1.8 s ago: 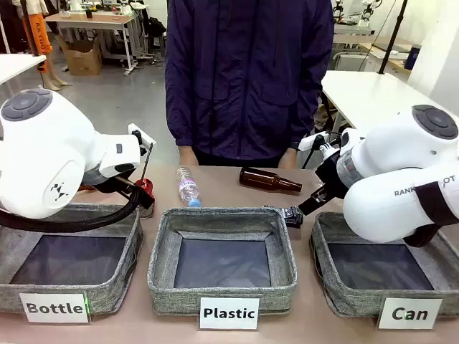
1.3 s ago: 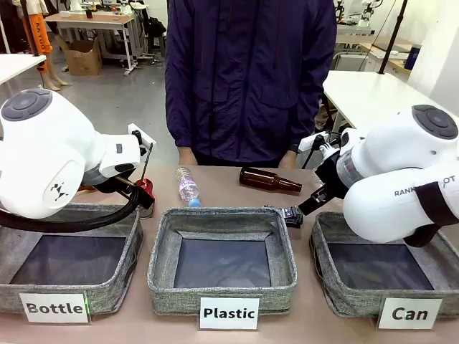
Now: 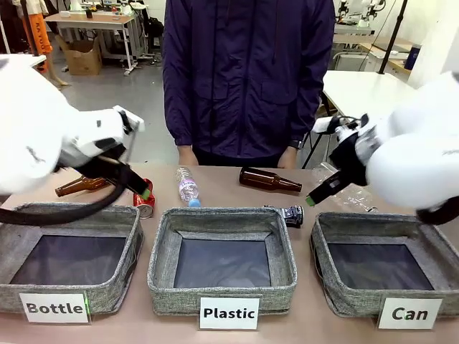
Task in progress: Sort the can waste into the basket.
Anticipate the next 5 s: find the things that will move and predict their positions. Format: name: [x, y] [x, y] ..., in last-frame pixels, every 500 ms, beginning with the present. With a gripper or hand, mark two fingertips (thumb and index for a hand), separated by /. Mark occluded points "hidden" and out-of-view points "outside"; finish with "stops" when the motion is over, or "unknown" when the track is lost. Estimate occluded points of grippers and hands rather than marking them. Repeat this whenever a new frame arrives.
large clear plastic bottle: [344, 188] [344, 188] [344, 188] [344, 188] [344, 188] [344, 188] [344, 187] [344, 185] [324, 154] [274, 80] [246, 168]
left gripper: [149, 196]/[146, 199] [72, 159]/[69, 163] outside outside [9, 173]/[7, 177] stops
right gripper: [308, 204]/[306, 199] [368, 171]/[366, 167] outside outside outside outside outside outside outside outside outside
hand on the right: [278, 171]/[284, 181] [278, 172]/[284, 181] [278, 172]/[284, 181] [279, 173]/[285, 182] [278, 173]/[284, 182] [275, 170]/[280, 179] [294, 172]/[311, 181] [313, 174]/[341, 183] [316, 146]/[330, 159] [294, 72]/[257, 95] [251, 156]/[235, 177]

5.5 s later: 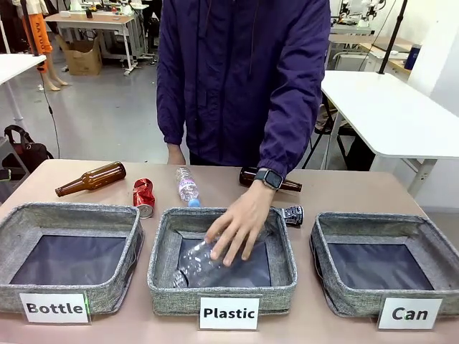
small plastic bottle with blue cap: [187, 186] [187, 186] [187, 186] [187, 186] [187, 186] [187, 186] [187, 186] [191, 175] [202, 148] [224, 94] [208, 130]
right gripper: outside outside outside [428, 169]/[436, 151] [354, 182]/[355, 156] [308, 192]/[304, 163] [302, 199]/[296, 172] [299, 211]/[292, 185] [294, 223]/[287, 200] [293, 226]/[286, 206] [293, 225]/[288, 209]
hand on the left: [185, 168]/[179, 177] [184, 170]/[178, 179] [183, 174]/[176, 183] [178, 175]/[172, 184] [177, 174]/[171, 183] [183, 172]/[176, 180] [193, 164]/[183, 171] [200, 155]/[186, 167] [205, 138]/[197, 157] [211, 90]/[240, 103] [203, 119]/[215, 134]
hand on the right: [207, 240]/[213, 258] [233, 189]/[229, 202] [267, 144]/[266, 150] [272, 168]/[277, 176] [265, 171]/[271, 180] [270, 173]/[276, 182] [277, 173]/[283, 182] [278, 173]/[284, 183] [278, 173]/[283, 183] outside outside

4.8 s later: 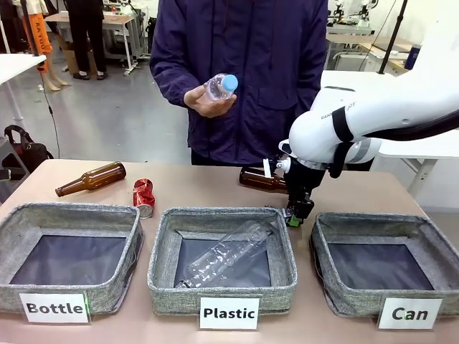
small plastic bottle with blue cap: [219, 88] [191, 192] [184, 247] [187, 254] stops
crushed black and silver can: [283, 216] [286, 214] [293, 190] [347, 207] [380, 223] [379, 244] [379, 261] stops
right gripper: [293, 226]/[288, 209] [293, 224]/[289, 209] [301, 200]/[298, 186] [359, 220]/[357, 202] [394, 234]/[391, 216] [399, 241]/[386, 219] [401, 246]/[382, 220] [392, 245]/[376, 214] [396, 208]/[390, 196] [434, 186]/[430, 192] [458, 188]/[455, 194]
hand on the left: [204, 88]/[235, 97] [202, 165]/[184, 190] [204, 224]/[194, 230] [211, 199]/[193, 213] [203, 148]/[200, 155] [185, 163]/[181, 171] [172, 175]/[166, 183] [176, 174]/[169, 183] [181, 171]/[175, 180] [189, 170]/[182, 179] [193, 170]/[186, 179]
hand on the right: outside outside [276, 170]/[282, 179] [274, 171]/[280, 180] [270, 172]/[275, 181] [265, 169]/[271, 178] [261, 167]/[267, 175] [263, 169]/[269, 178] [264, 170]/[270, 179] [265, 169]/[272, 176] [264, 168]/[277, 175]

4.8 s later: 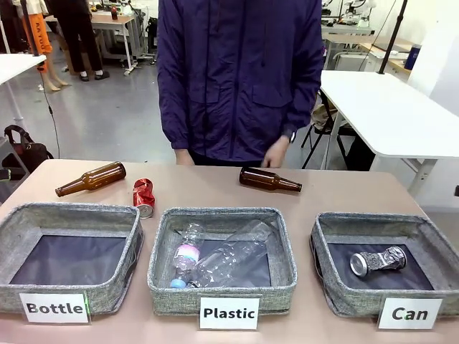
brown glass bottle: [268, 180] [268, 180] [257, 170] [250, 96] [244, 97] [224, 101] [204, 105] [137, 168] [71, 232] [44, 257] [44, 257]
left gripper: [10, 173]/[8, 178] [10, 173]/[8, 178] [10, 173]/[8, 178] [10, 173]/[8, 178] [14, 156]/[2, 179] outside outside outside outside outside outside
hand on the left: [194, 170]/[187, 179] [191, 170]/[184, 179] [188, 171]/[181, 180] [189, 171]/[181, 180] [202, 163]/[196, 169] [209, 131]/[199, 145] [217, 99]/[203, 121] [155, 151]/[129, 171] [93, 203]/[55, 221] [137, 179]/[116, 186] [179, 162]/[173, 168]
hand on the right: [263, 167]/[272, 172] [265, 171]/[284, 178] [248, 163]/[270, 173] [261, 91]/[235, 97] [257, 95]/[230, 102] [257, 127]/[246, 134] [257, 159]/[261, 166] [261, 162]/[266, 169] [266, 166]/[271, 173] [262, 169]/[268, 177] [260, 169]/[266, 178]

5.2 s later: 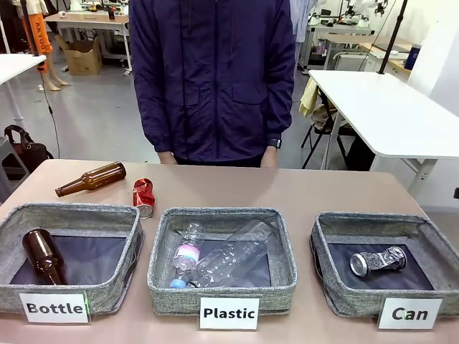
brown glass bottle: [94, 179] [94, 179] [94, 179] [94, 179] [122, 163] [185, 121] [183, 130] [102, 222] [83, 244] [80, 249] [78, 252]
left gripper: outside outside [116, 141]/[98, 154] [117, 149]/[97, 162] [68, 135]/[52, 153] outside outside outside outside outside outside
hand on the left: [177, 171]/[171, 181] [180, 171]/[173, 181] [159, 162]/[149, 171] [118, 165]/[97, 170] [134, 160]/[109, 169] [183, 111]/[185, 129] [175, 123]/[196, 136] [113, 207]/[103, 226] [126, 192]/[114, 208] [158, 153]/[150, 164] [177, 145]/[172, 154]
hand on the right: [261, 169]/[267, 178] [260, 169]/[266, 178] [261, 170]/[267, 179] [267, 171]/[272, 180] [271, 172]/[277, 181] [273, 173]/[279, 182] [275, 173]/[280, 182] [275, 172]/[280, 181] [271, 171]/[276, 180] [266, 171]/[271, 180] [262, 170]/[267, 179]

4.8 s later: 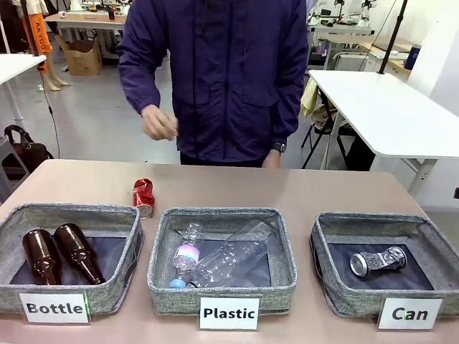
crushed red can: [143, 198] [143, 198] [143, 198] [143, 198] [143, 198] [143, 198] [140, 198] [138, 196] [132, 164] [86, 163] [45, 174]
left gripper: outside [44, 108]/[30, 130] [141, 147]/[117, 155] [154, 170]/[125, 175] [156, 188]/[125, 191] [156, 191]/[127, 193] [151, 196]/[132, 193] [150, 194]/[133, 191] [143, 161]/[126, 158] [102, 160]/[90, 155] [59, 177]/[51, 167]
hand on the left: [176, 129]/[172, 137] [179, 170]/[172, 179] [179, 175]/[172, 183] [180, 172]/[173, 181] [195, 171]/[189, 181] stops
hand on the right: [263, 171]/[268, 180] [260, 168]/[266, 177] [267, 170]/[273, 178] [266, 170]/[272, 179] [276, 171]/[282, 181] stops

